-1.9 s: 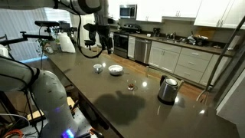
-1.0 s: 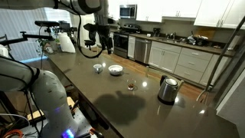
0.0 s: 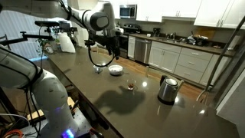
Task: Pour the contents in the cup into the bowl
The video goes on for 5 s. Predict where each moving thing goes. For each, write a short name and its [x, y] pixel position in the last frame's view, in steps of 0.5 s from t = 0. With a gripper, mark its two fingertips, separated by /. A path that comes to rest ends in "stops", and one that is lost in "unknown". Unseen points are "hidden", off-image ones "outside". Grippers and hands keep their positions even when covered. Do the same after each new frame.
gripper: [117, 60]/[111, 55] [118, 65]/[111, 61] [118, 71]/[112, 66] [122, 74]/[117, 69] [126, 76]/[121, 70] [129, 76]/[124, 71] [131, 80]/[126, 74] [132, 81]/[127, 76] [133, 84]/[128, 78] stops

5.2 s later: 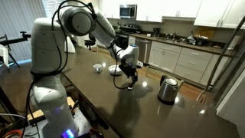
clear glass cup: [131, 84] [131, 84] [131, 84] [131, 84] [131, 84] [131, 84] [131, 84] [130, 84] [129, 83] [125, 79] [121, 75]
gripper: [134, 84]/[129, 79] [131, 86]/[126, 80] [131, 86]/[126, 80] [132, 85]/[127, 80] [132, 85]/[127, 80] [132, 85]/[127, 80] [133, 85]/[128, 80] [133, 86]/[128, 81] [132, 85]/[127, 81] [131, 82]/[126, 78] [123, 76]/[118, 73]

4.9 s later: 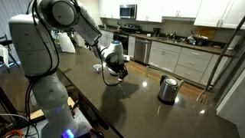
clear glass cup: [121, 75] [116, 72] [115, 69] [113, 67] [112, 66] stops
gripper: [124, 77]/[119, 73] [118, 74]/[112, 71] [117, 72]/[111, 69] [114, 72]/[108, 69] [113, 72]/[106, 69] [113, 71]/[107, 69] [113, 72]/[107, 70] [114, 71]/[107, 69] stops

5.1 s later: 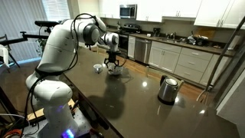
clear glass cup: [111, 67] [113, 68] [115, 69] [116, 69] [116, 68] [116, 67] [117, 65] [119, 63] [120, 62] [119, 61] [117, 60]
gripper: [115, 70]/[108, 69] [117, 72]/[110, 72] [119, 72]/[112, 72] [120, 70]/[113, 70] [120, 70]/[113, 70] [120, 68]/[114, 69] [121, 66]/[115, 68] [123, 63]/[118, 66] [124, 60]/[119, 64] [123, 59]/[118, 64] [120, 59]/[115, 63]

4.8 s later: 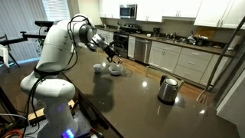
clear glass cup: [118, 60] [116, 60] [116, 60] [115, 58] [115, 57] [116, 57] [118, 59] [119, 60] [120, 59] [120, 58] [120, 55]
gripper: [121, 59]/[116, 63] [119, 59]/[115, 64] [119, 59]/[115, 64] [118, 56]/[115, 61] [117, 54]/[115, 60] [118, 54]/[116, 60] [120, 56]/[118, 62] [122, 58]/[120, 64] [122, 56]/[121, 62] [122, 55]/[121, 61] [122, 52]/[121, 59]

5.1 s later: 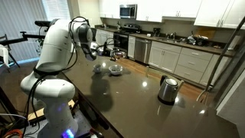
clear glass cup: [120, 54] [119, 52] [119, 51] [119, 51] [118, 50] [118, 49] [117, 50] [117, 51] [118, 53] [119, 55] [121, 57]
gripper: [121, 52]/[121, 58] [121, 49]/[120, 55] [120, 48]/[120, 55] [120, 48]/[120, 55] [119, 47]/[120, 53] [119, 45]/[120, 52] [118, 46]/[119, 53] [118, 46]/[119, 53] [118, 48]/[119, 55] [121, 52]/[120, 59] [123, 54]/[121, 60]

